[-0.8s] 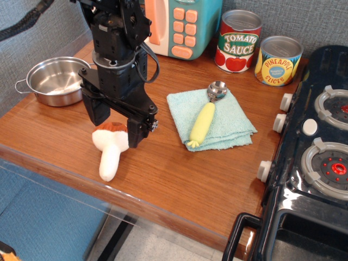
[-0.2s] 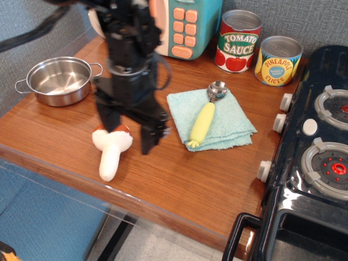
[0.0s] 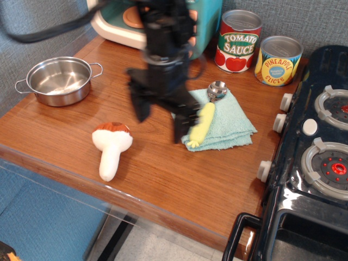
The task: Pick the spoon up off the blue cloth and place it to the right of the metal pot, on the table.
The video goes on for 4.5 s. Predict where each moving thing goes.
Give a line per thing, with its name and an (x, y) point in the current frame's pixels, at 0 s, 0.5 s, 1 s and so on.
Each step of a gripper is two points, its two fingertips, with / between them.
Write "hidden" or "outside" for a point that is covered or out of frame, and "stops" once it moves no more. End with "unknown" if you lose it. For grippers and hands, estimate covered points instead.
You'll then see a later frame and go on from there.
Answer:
spoon with yellow-green handle: (206, 115) (206, 115) (206, 115) (206, 115) (206, 114) (208, 102) (166, 84) (148, 88) (129, 93) (122, 95)
black robot gripper: (141, 120)/(178, 142) (163, 119)/(200, 138) (179, 119)/(217, 135) (178, 128)/(214, 144) (182, 133)/(206, 145) (183, 123)/(202, 131) (140, 103)/(160, 111) (120, 103)/(142, 113) (99, 102)/(125, 115) (90, 89)/(119, 104)

